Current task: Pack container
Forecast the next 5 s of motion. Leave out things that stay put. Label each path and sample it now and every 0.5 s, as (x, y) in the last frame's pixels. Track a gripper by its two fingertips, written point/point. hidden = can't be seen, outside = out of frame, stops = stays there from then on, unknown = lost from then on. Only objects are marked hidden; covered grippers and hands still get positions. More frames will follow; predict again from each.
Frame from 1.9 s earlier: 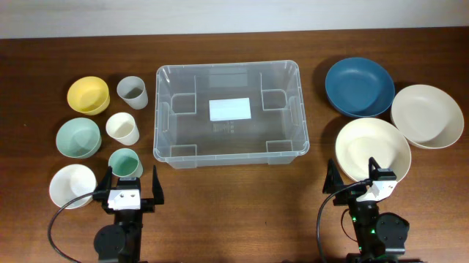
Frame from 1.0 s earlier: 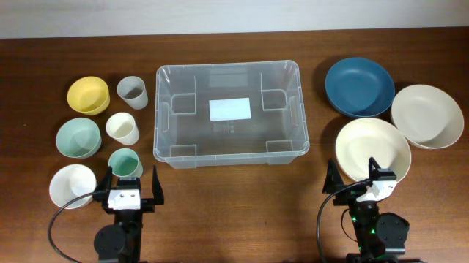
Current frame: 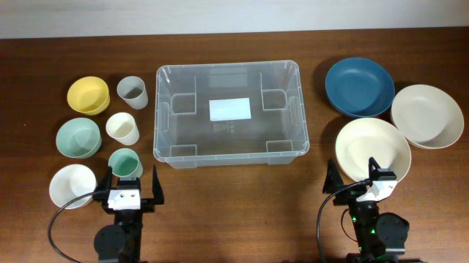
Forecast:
large cream bowl: (373, 152) (373, 152) (373, 152) (373, 152) (373, 152) (373, 152) (373, 152) (372, 151) (366, 146) (368, 141) (372, 137)
robot's right gripper: (331, 160)/(367, 159) (331, 160)/(366, 159) (368, 156)/(411, 166) (369, 147)/(405, 170) (405, 168)/(425, 204) (400, 154)/(419, 184) (388, 150)/(408, 175) (379, 153)/(398, 174) (385, 168)/(387, 170) (382, 169)/(382, 169) (384, 167)/(384, 167)

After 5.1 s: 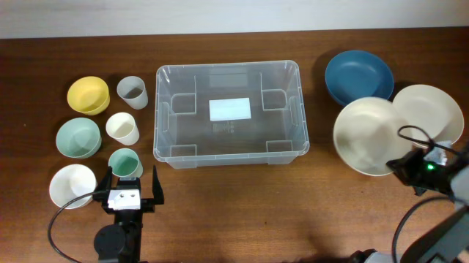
large cream bowl: (373, 136) (376, 108) (307, 94) (235, 93) (213, 105) (210, 117) (209, 121) stops
robot's right gripper: (389, 163)/(389, 163) (390, 133)/(390, 133) (298, 89)/(298, 89) (254, 104)/(254, 104) (242, 118)/(243, 119) (238, 128)/(240, 129) (229, 128)/(242, 136) (232, 125)/(248, 132) (256, 121)/(257, 121) (258, 126)/(258, 126) (250, 125)/(250, 125)

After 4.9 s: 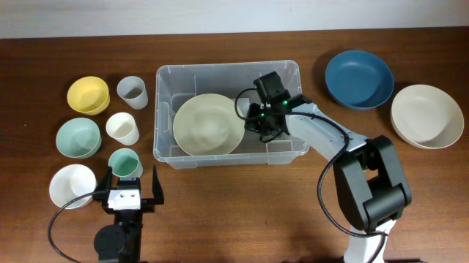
robot's right gripper: (252, 125)/(252, 125) (247, 125)/(247, 125) (244, 125)/(244, 125) (243, 125)/(246, 125) (246, 99)/(268, 104) (382, 65)/(417, 91) (438, 109)/(454, 143) (424, 119)/(438, 151) (419, 132)/(430, 163) (422, 140)/(426, 153) (434, 150)/(434, 150)

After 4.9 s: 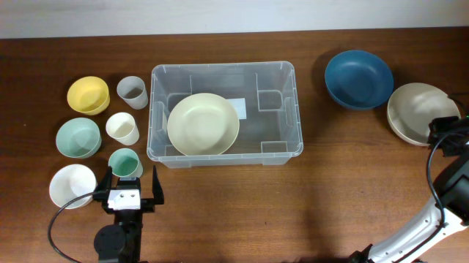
large beige bowl: (424, 114) (446, 125) (395, 78) (318, 58) (214, 87) (207, 103) (206, 111) (202, 115) (202, 119) (202, 123) (202, 123)
robot's right gripper: (430, 147)/(430, 147) (452, 155)/(452, 155) (459, 112)/(459, 112) (325, 76)/(325, 76) (244, 98)/(244, 98) (238, 112)/(238, 112) (237, 116)/(239, 117) (233, 119)/(235, 119) (224, 118)/(241, 125) (232, 122)/(235, 123) (234, 132)/(234, 132)

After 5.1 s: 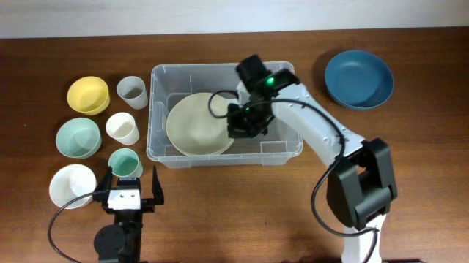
robot's right gripper: (229, 136)/(229, 136) (227, 141)/(227, 141) (227, 141)/(228, 141) (227, 142)/(229, 142) (228, 142)/(230, 142) (228, 142)/(229, 142) (232, 112)/(257, 114) (353, 53)/(386, 75) (357, 89)/(384, 110) (359, 94)/(380, 120) (354, 98)/(373, 122)

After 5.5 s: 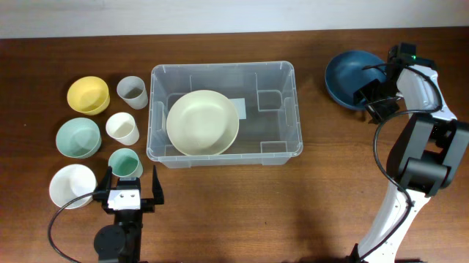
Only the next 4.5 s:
large blue bowl: (359, 80) (359, 80) (356, 82) (343, 81) (328, 55) (304, 34) (215, 87) (202, 107) (199, 120) (200, 121)
robot's right gripper: (356, 104)/(368, 120) (357, 105)/(366, 117) (359, 111)/(362, 115) (360, 111)/(360, 111) (355, 79)/(355, 79) (319, 60)/(319, 60) (251, 96)/(251, 96) (237, 113)/(237, 113) (230, 122)/(232, 122) (225, 120)/(240, 122)

